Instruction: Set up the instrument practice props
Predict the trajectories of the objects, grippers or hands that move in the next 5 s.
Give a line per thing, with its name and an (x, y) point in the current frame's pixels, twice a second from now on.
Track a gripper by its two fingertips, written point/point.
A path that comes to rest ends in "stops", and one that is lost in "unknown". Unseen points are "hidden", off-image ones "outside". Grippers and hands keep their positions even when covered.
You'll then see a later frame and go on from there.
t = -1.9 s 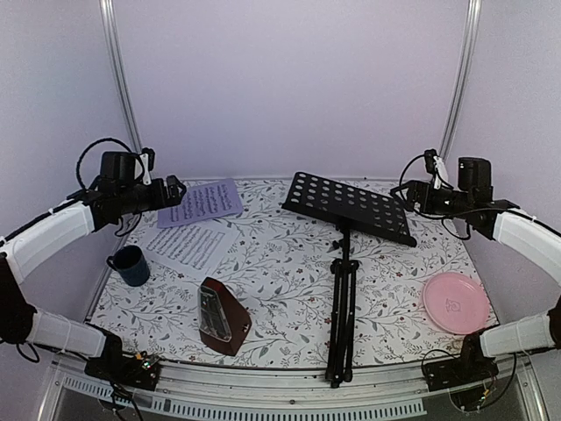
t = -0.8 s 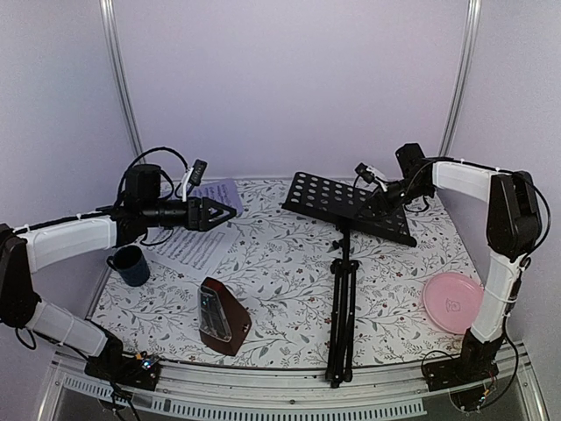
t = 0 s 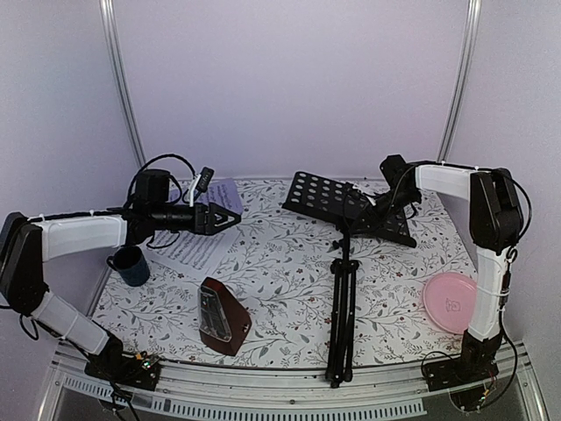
black music stand: (346, 247) (337, 245) (343, 219) (336, 165) (331, 140) (325, 115) (316, 99) (313, 98) (313, 101) (312, 104) (305, 110)
robot's left gripper: (228, 218)/(240, 220) (228, 219)/(241, 220) (226, 211)/(238, 211) (213, 195)/(228, 197) (206, 191)/(222, 194) (217, 193)/(236, 203) (243, 198)/(263, 212) (248, 196)/(270, 210) (279, 178)/(296, 193) (297, 169)/(302, 174) (299, 187)/(301, 190)
robot's right gripper: (351, 232)/(354, 227) (351, 225)/(351, 225) (356, 202)/(356, 202) (343, 156)/(343, 155) (321, 116)/(321, 116) (322, 96)/(322, 96) (310, 98)/(310, 98) (309, 96)/(309, 96) (309, 100)/(309, 100) (307, 101)/(307, 101) (303, 105)/(303, 105)

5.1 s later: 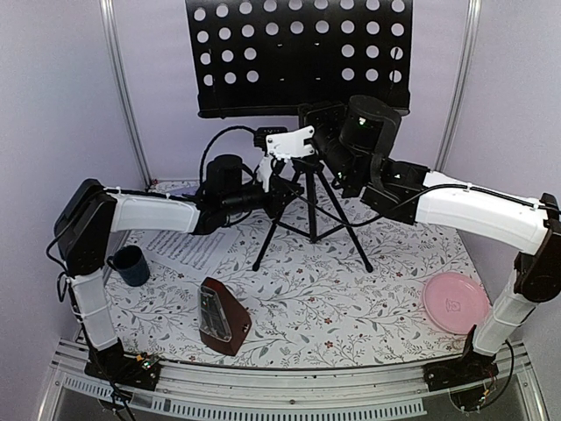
black music stand: (303, 111) (330, 111) (345, 114) (342, 115) (342, 115) (342, 115) (342, 115) (342, 115) (339, 115) (325, 113) (324, 113)
robot's left gripper: (299, 188)/(302, 191) (314, 188)/(316, 191) (322, 196)/(324, 199) (322, 197)/(324, 200) (322, 197)/(324, 200) (307, 221)/(315, 231) (291, 200)/(300, 209) (292, 204)/(302, 215) (293, 212)/(304, 221) (270, 203)/(282, 211) (215, 194)/(230, 194)
robot's right gripper: (303, 103)/(303, 103) (322, 98)/(322, 98) (350, 111)/(351, 106) (351, 116)/(362, 86) (317, 135)/(345, 91) (323, 227)/(345, 196) (352, 206)/(376, 190) (350, 203)/(371, 193) (343, 208)/(356, 202) (333, 211)/(345, 205) (335, 207)/(351, 199)

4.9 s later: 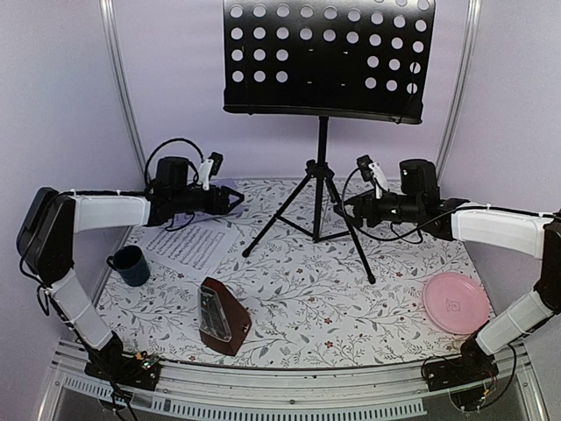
purple sheet music: (200, 203) (200, 203) (200, 203) (200, 203) (199, 203) (197, 197) (174, 174) (183, 194) (206, 228) (247, 250) (291, 267)
robot's left gripper: (227, 195)/(242, 198) (167, 200)/(179, 187) (153, 231)/(161, 216) (156, 228)/(162, 215) (163, 223)/(164, 221) (166, 175)/(166, 175) (160, 150)/(160, 150) (168, 178)/(168, 178) (166, 192)/(166, 192) (262, 259)/(261, 259) (242, 246)/(242, 247)
robot's right gripper: (334, 209)/(349, 202) (346, 198)/(366, 190) (358, 193)/(375, 190) (355, 196)/(372, 194) (353, 193)/(370, 191) (355, 190)/(370, 188) (354, 185)/(364, 176) (348, 193)/(348, 174) (349, 198)/(344, 173) (354, 214)/(342, 175) (362, 235)/(341, 188)

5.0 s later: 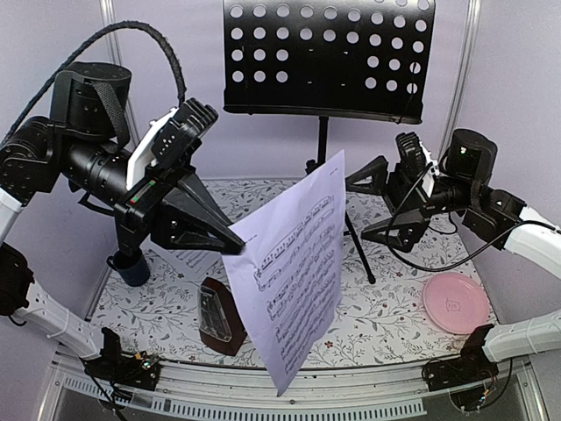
purple sheet music: (291, 268) (300, 257) (293, 240) (328, 128) (336, 76) (331, 58) (321, 46) (307, 52) (297, 52) (287, 52) (277, 53)
robot's left gripper: (242, 246)/(242, 247) (237, 239)/(237, 239) (225, 197)/(224, 224) (190, 121)/(208, 140) (198, 65)/(215, 64) (228, 70)/(240, 68) (238, 72)/(248, 70) (244, 69)/(246, 69) stops
robot's right gripper: (362, 235)/(341, 188) (335, 260)/(322, 241) (323, 245)/(323, 245) (336, 152)/(336, 152) (382, 36)/(382, 36) (354, 24)/(354, 24) (344, 18)/(344, 18) (328, 29)/(328, 29) (320, 31)/(320, 31) (304, 30)/(304, 30) (296, 33)/(296, 33)

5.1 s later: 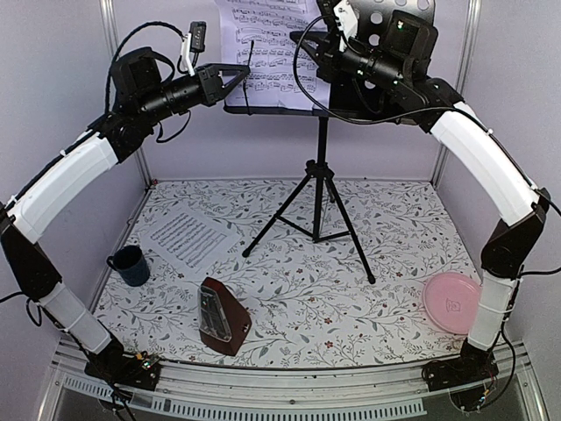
purple sheet music: (274, 53) (272, 54) (271, 54) (268, 54) (261, 65) (259, 70) (261, 68) (266, 63) (268, 60) (262, 64) (262, 67)
robot's left gripper: (247, 70)/(247, 70) (246, 72)/(251, 72) (219, 75)/(235, 74) (215, 114)/(236, 114) (207, 145)/(228, 147) (206, 176)/(226, 180) (200, 104)/(214, 107) (245, 27)/(258, 27) outside outside (226, 4)/(243, 4)
robot's right gripper: (293, 35)/(293, 35) (288, 40)/(293, 36) (288, 42)/(313, 22) (325, 30)/(362, 14) (338, 70)/(371, 55) (357, 101)/(387, 88) (352, 117)/(379, 102) (353, 121)/(378, 106) (338, 111)/(362, 97) (297, 67)/(321, 52) (292, 33)/(315, 25)

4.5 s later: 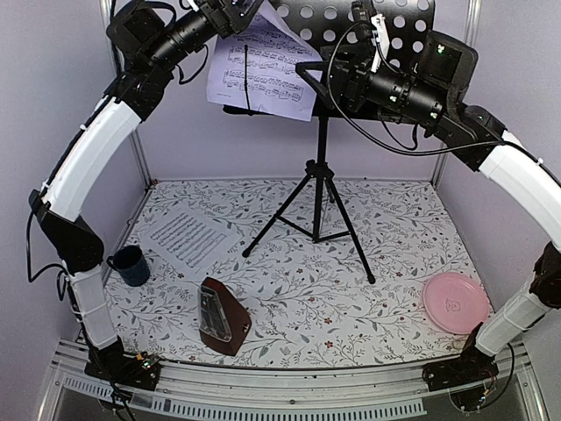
robot's left gripper: outside (226, 4)/(243, 4) (211, 12)/(231, 11) (180, 34)/(198, 31) (172, 46)/(190, 41) (174, 88)/(189, 82) (195, 92)/(205, 88) (203, 80)/(209, 79) (209, 93)/(209, 93) (215, 100)/(216, 100) (207, 94)/(214, 93)
robot's right gripper: (297, 67)/(321, 52) (292, 33)/(315, 25) (306, 47)/(337, 33) (298, 127)/(309, 117) (273, 130)/(283, 123) (285, 58)/(305, 49) (289, 25)/(315, 17) (297, 13)/(326, 6) (297, 14)/(326, 6) (297, 10)/(328, 3) (292, 12)/(332, 2)

